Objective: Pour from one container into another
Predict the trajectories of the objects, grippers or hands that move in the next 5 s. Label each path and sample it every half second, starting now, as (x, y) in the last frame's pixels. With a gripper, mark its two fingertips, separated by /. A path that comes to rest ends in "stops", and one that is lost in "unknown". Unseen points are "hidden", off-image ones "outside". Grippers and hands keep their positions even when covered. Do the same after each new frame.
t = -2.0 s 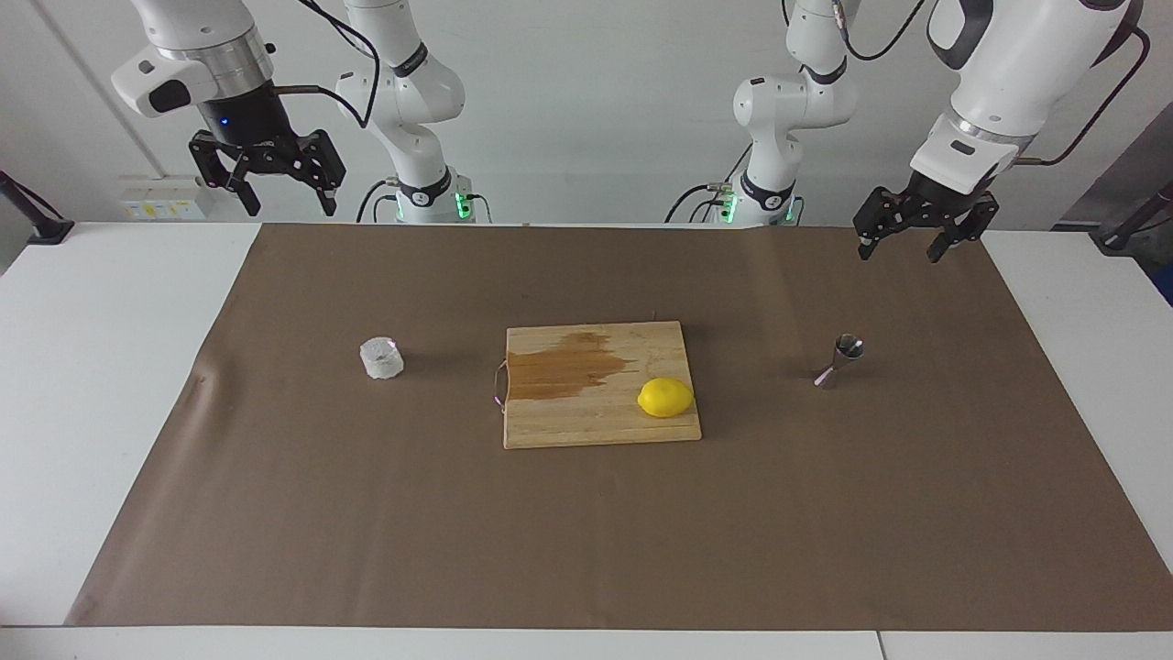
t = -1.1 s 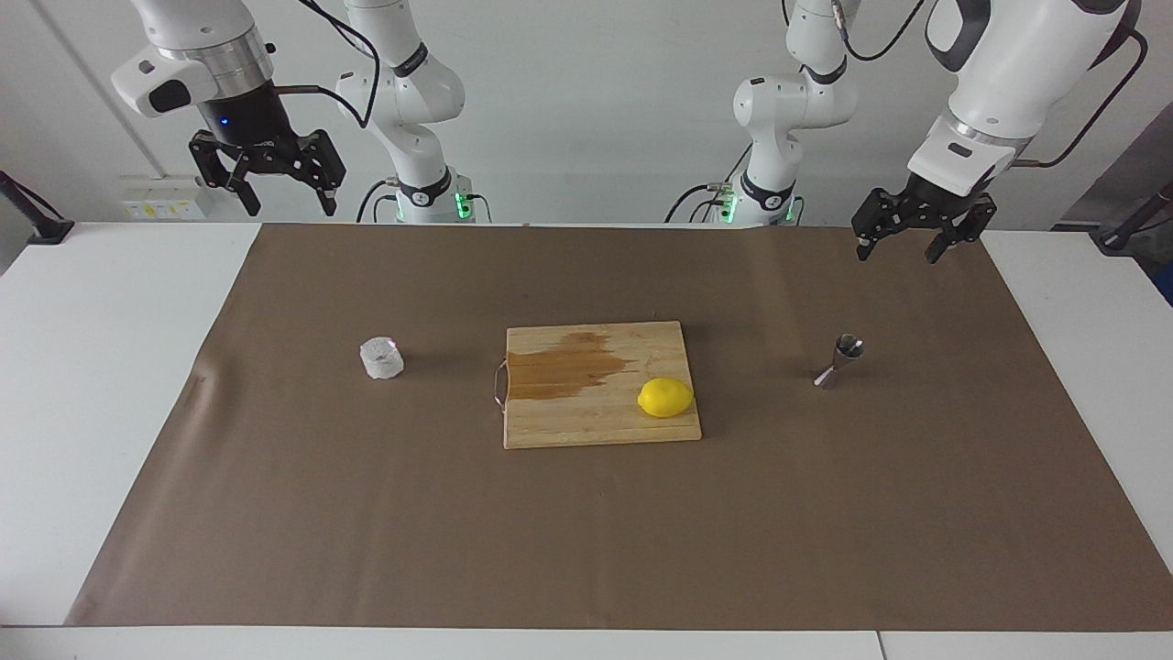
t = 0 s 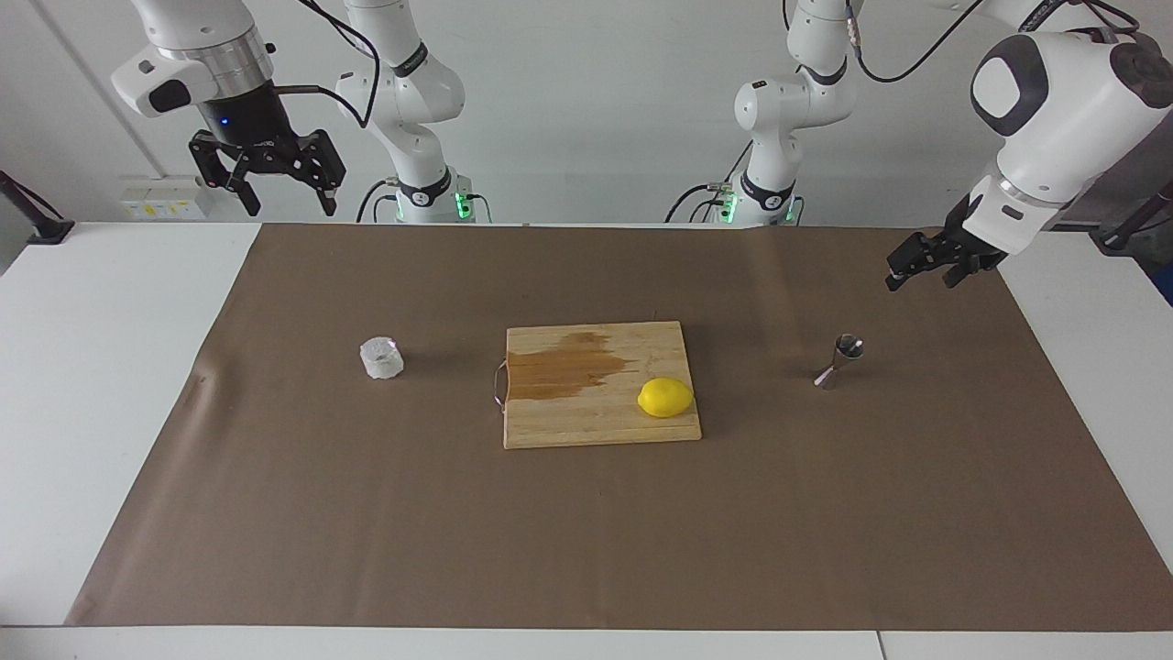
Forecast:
robot's left gripper: (895, 287)/(946, 284) (909, 291)/(939, 276) (901, 309)/(901, 279) (889, 325)/(863, 287) (893, 342)/(857, 304) (875, 355)/(838, 318) (865, 366)/(827, 330) (866, 367)/(828, 331) (864, 370)/(825, 334) stops

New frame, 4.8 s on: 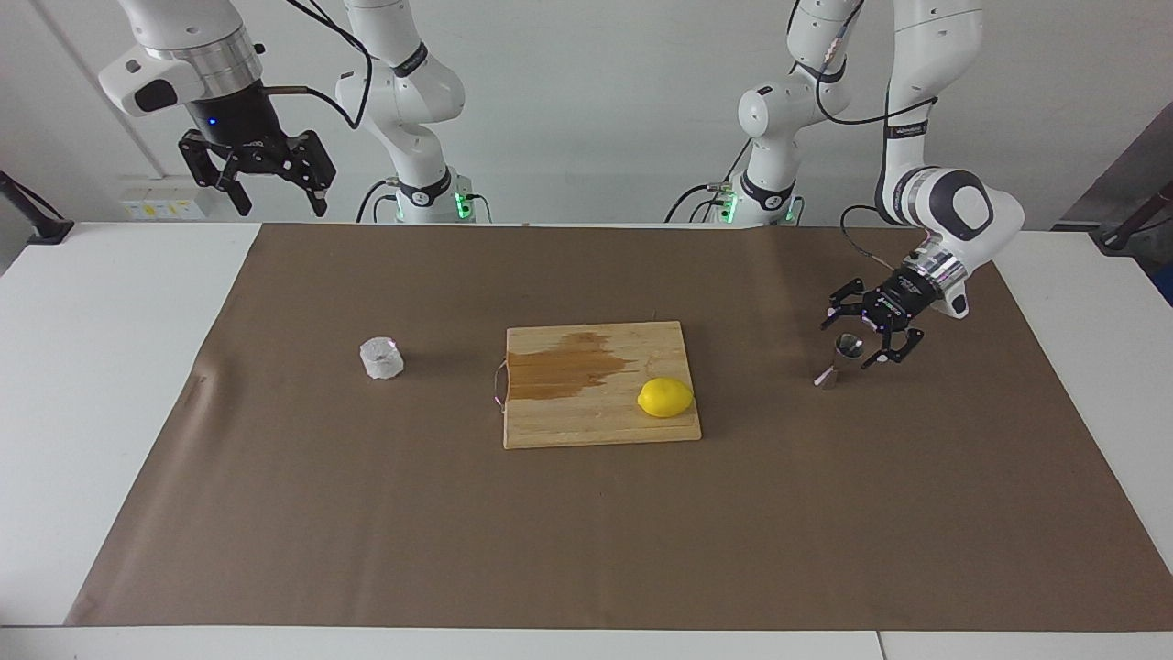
metal jigger: (838, 361) (838, 361) (838, 361) (835, 365) (815, 362) (719, 350) (633, 338) (576, 330) (554, 338) (552, 344) (552, 352)
robot's left gripper: (865, 371)/(829, 338) (862, 370)/(831, 343) (856, 368)/(835, 349) (861, 374)/(838, 353) (815, 366)/(794, 341) (724, 353)/(705, 328) (633, 340)/(613, 318) (582, 339)/(564, 317) (554, 345)/(540, 325) (551, 357)/(538, 336) (550, 360)/(537, 339)

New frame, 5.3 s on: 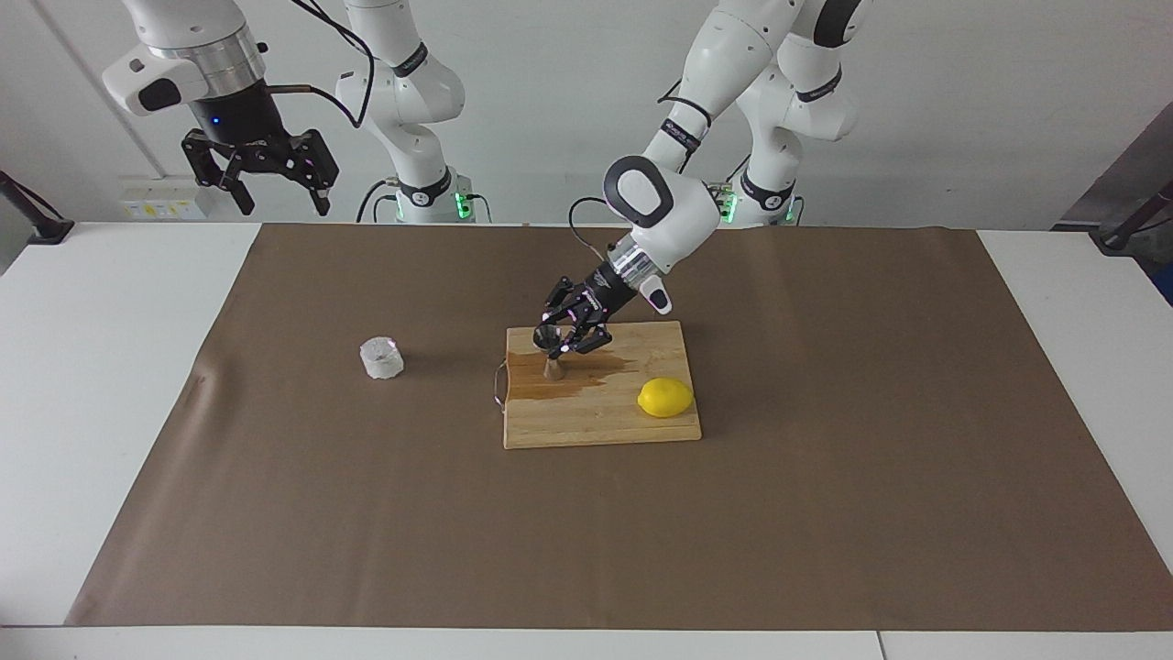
robot's left gripper: (550, 360)/(537, 339) (552, 361)/(537, 338) (564, 366)/(539, 329) (568, 340)/(539, 304) (612, 364)/(577, 329) (641, 379)/(609, 342) (642, 379)/(618, 344) (651, 375)/(645, 341) (660, 372)/(673, 343) (695, 370)/(724, 345) (725, 343)/(774, 332)
robot's right gripper: (251, 210)/(322, 211) (251, 210)/(322, 211) (254, 210)/(325, 211) (256, 211)/(328, 211) (255, 211)/(326, 211) (255, 211)/(326, 211) (255, 211)/(326, 211) (255, 211)/(326, 211) (255, 211)/(326, 211) (252, 212)/(323, 212) (257, 241)/(331, 228)

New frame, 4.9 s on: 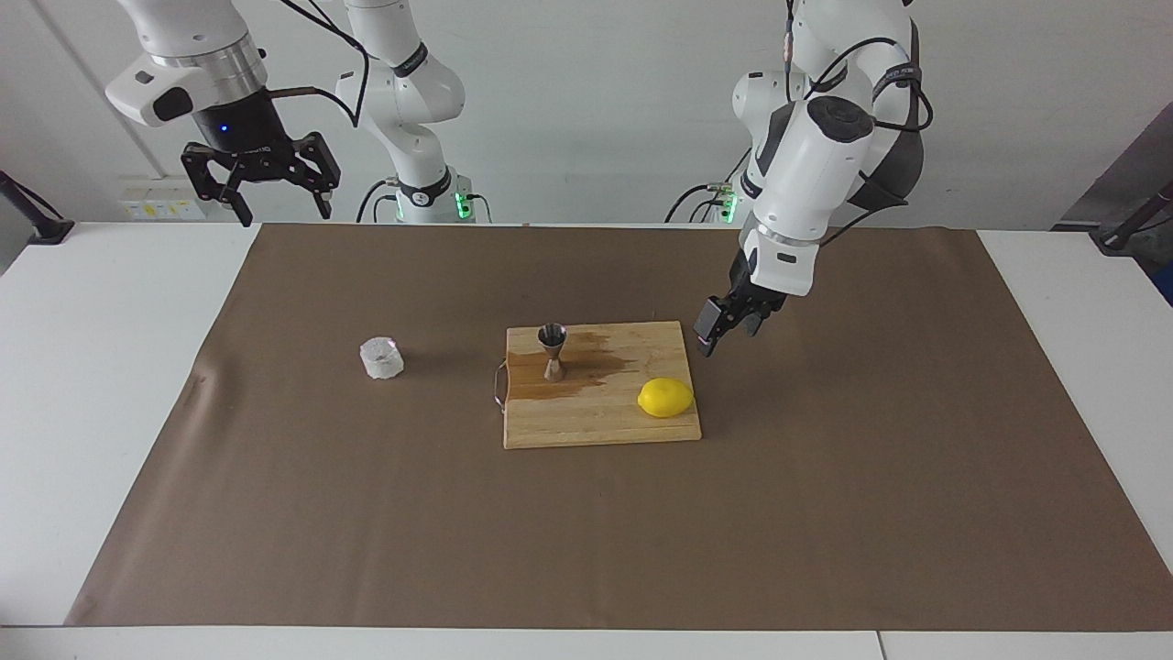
small translucent white cup: (381, 358) (381, 358) (381, 358) (381, 358) (381, 358) (382, 358) (382, 357) (383, 353) (406, 345) (435, 337) (452, 336)
robot's left gripper: (719, 345)/(766, 333) (787, 317)/(843, 313) (848, 299)/(907, 297) (865, 255)/(924, 256) (865, 235)/(926, 235) stops
robot's right gripper: (255, 235)/(329, 224) (291, 301)/(351, 269) (330, 340)/(360, 296) (353, 367)/(365, 325) (373, 374)/(380, 335) (383, 384)/(389, 344) (386, 379)/(389, 358) (380, 376)/(387, 354) (401, 370)/(409, 346) (438, 355)/(446, 331) (477, 350)/(484, 326)

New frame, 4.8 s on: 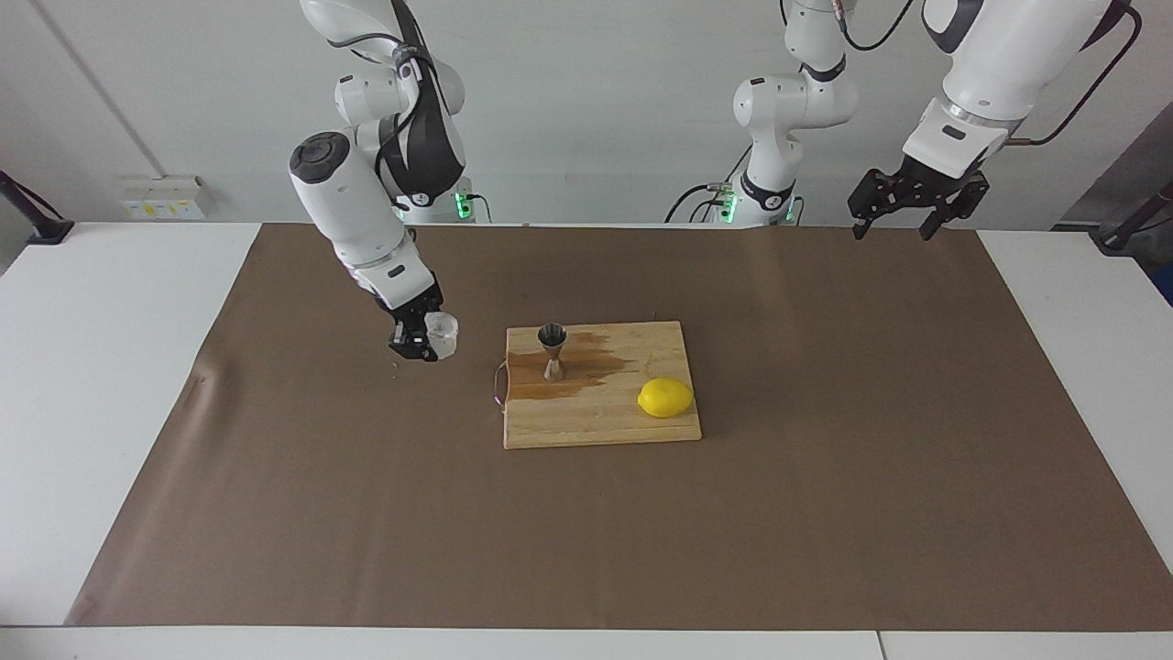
small translucent white cup: (438, 335) (474, 336) (509, 337) (511, 332) (511, 330) (515, 323) (519, 321) stops
robot's right gripper: (464, 347)/(472, 323) (495, 354)/(500, 331) (500, 362)/(500, 339) (509, 356)/(505, 334) (508, 350)/(504, 329) (512, 347)/(506, 326) (516, 345)/(510, 325) stops

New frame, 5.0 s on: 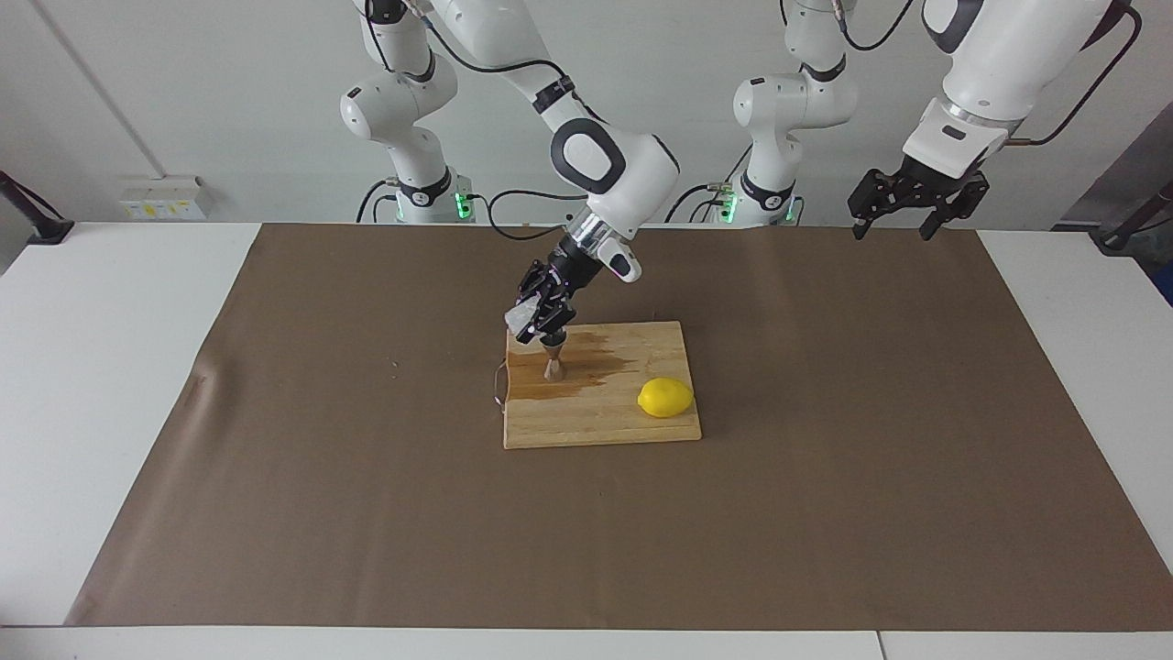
small translucent white cup: (524, 319) (524, 319) (526, 319) (512, 319) (490, 319) (457, 332) (403, 359) (384, 363) (379, 369) stops
robot's right gripper: (521, 342)/(513, 324) (522, 342)/(514, 325) (524, 343)/(517, 326) (517, 344)/(512, 326) (481, 339)/(483, 320) (441, 354)/(446, 332) (393, 381)/(400, 357) (382, 385)/(386, 362) (380, 390)/(382, 368) (373, 395)/(379, 352) (350, 374)/(371, 328)

